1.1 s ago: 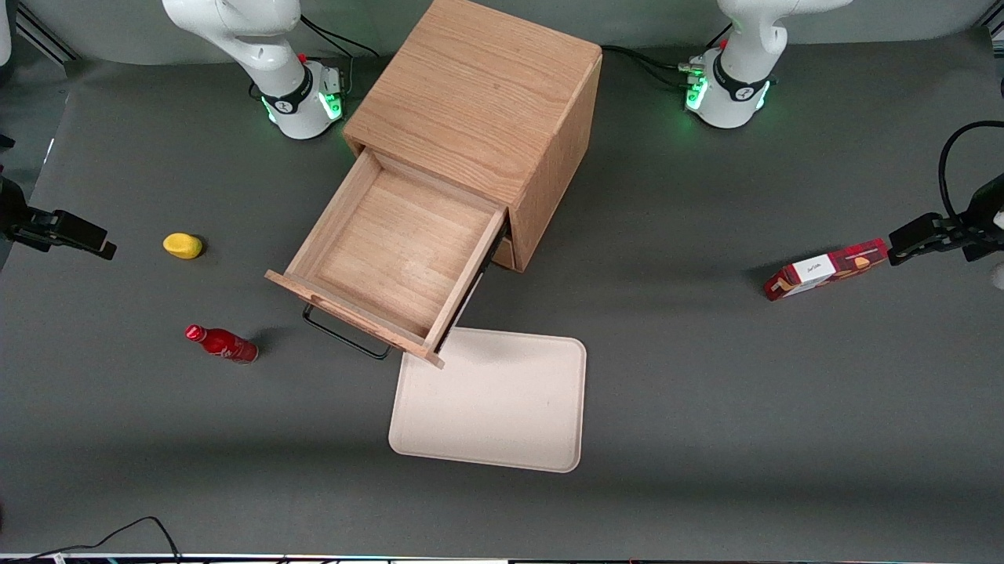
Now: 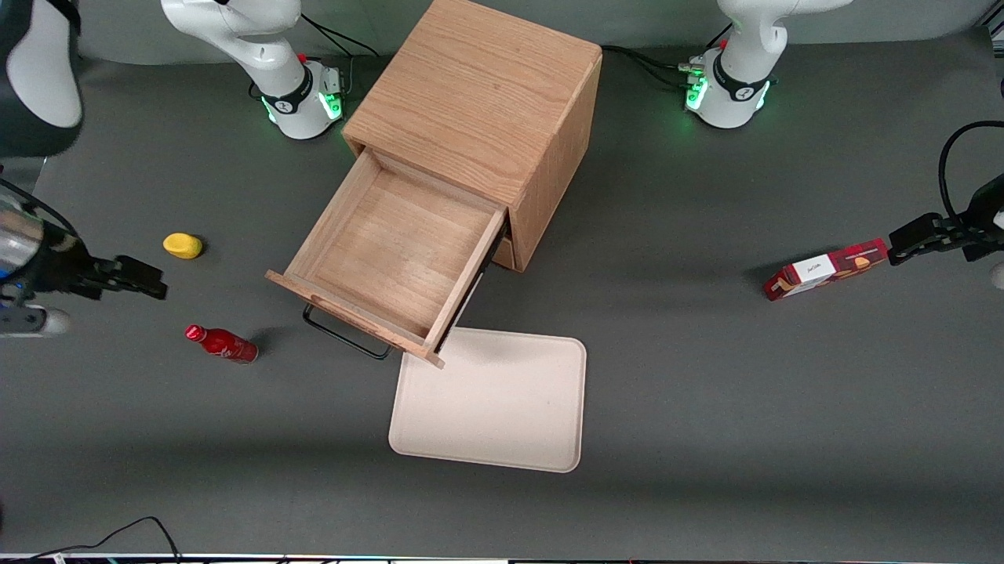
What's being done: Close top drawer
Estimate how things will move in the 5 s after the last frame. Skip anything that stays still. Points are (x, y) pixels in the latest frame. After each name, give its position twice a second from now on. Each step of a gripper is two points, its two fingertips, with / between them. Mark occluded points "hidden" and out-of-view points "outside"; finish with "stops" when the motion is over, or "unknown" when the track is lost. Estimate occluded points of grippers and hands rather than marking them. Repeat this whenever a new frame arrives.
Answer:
wooden top drawer: (395, 254) (395, 254) (395, 254) (395, 254) (395, 254) (400, 245) (410, 226) (423, 204) (433, 184) (444, 165) (454, 147)
gripper: (102, 291)/(161, 291) (197, 358)/(254, 343) (261, 377)/(304, 343) (303, 379)/(334, 342) (317, 369)/(345, 331) (329, 359)/(355, 322) (351, 342)/(373, 303) (365, 315)/(386, 276) (382, 288)/(404, 249) (392, 264)/(415, 226) (399, 248)/(423, 210)

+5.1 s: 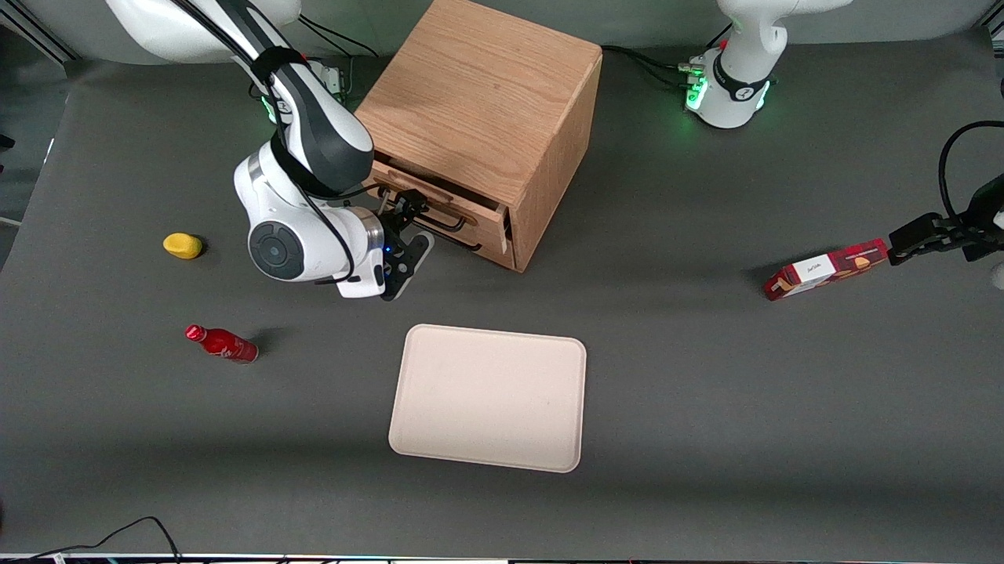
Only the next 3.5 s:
gripper: (400, 245)/(425, 207) (408, 235)/(433, 197) (409, 234)/(434, 197) (401, 243)/(429, 204) (353, 270)/(395, 237) (218, 276)/(279, 267) (89, 263)/(149, 270) (59, 245)/(113, 254)

